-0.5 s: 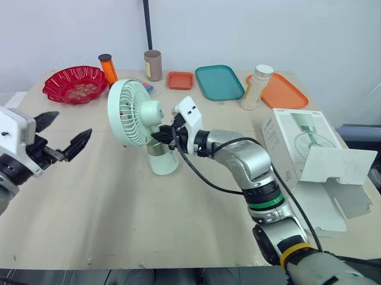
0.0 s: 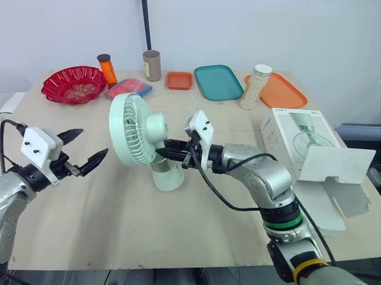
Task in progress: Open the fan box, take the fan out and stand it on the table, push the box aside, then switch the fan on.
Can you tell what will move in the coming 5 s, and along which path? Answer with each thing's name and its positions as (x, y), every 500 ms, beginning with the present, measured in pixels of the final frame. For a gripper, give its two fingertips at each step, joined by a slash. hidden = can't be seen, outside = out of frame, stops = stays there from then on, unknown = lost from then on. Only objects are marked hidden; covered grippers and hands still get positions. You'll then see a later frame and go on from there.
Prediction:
mint green desk fan: (146, 138) (149, 151) (151, 163) (155, 165) stops
left gripper: (83, 129)/(108, 149) (102, 141)/(123, 163) (121, 152)/(138, 177) (143, 174)/(149, 198) (152, 184)/(153, 188) (156, 183)/(156, 186) (159, 182)/(159, 185) stops
right gripper: (157, 143)/(155, 150) (160, 155)/(158, 163) (164, 167)/(161, 175) stops

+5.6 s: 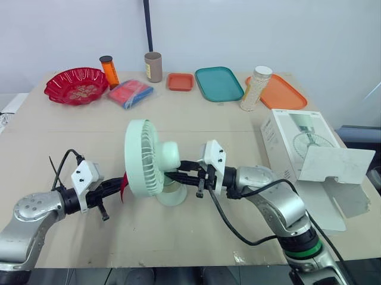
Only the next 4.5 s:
mint green desk fan: (153, 162) (154, 148) (154, 135) (163, 133) (167, 133) stops
left gripper: (133, 178)/(133, 180) (135, 177)/(135, 179) (136, 175)/(137, 177) (137, 176)/(137, 177) (139, 177)/(140, 179) (141, 175)/(141, 177) (142, 174)/(143, 176) (140, 178)/(141, 179) (127, 172)/(131, 180) (120, 169)/(134, 191)
right gripper: (166, 165)/(164, 173) (168, 152)/(166, 160) (168, 141)/(165, 148) (174, 139)/(170, 147) (176, 140)/(173, 147) (177, 140)/(173, 147) (181, 134)/(168, 157) (190, 141)/(177, 164) (216, 155)/(198, 177) (235, 167)/(215, 191)

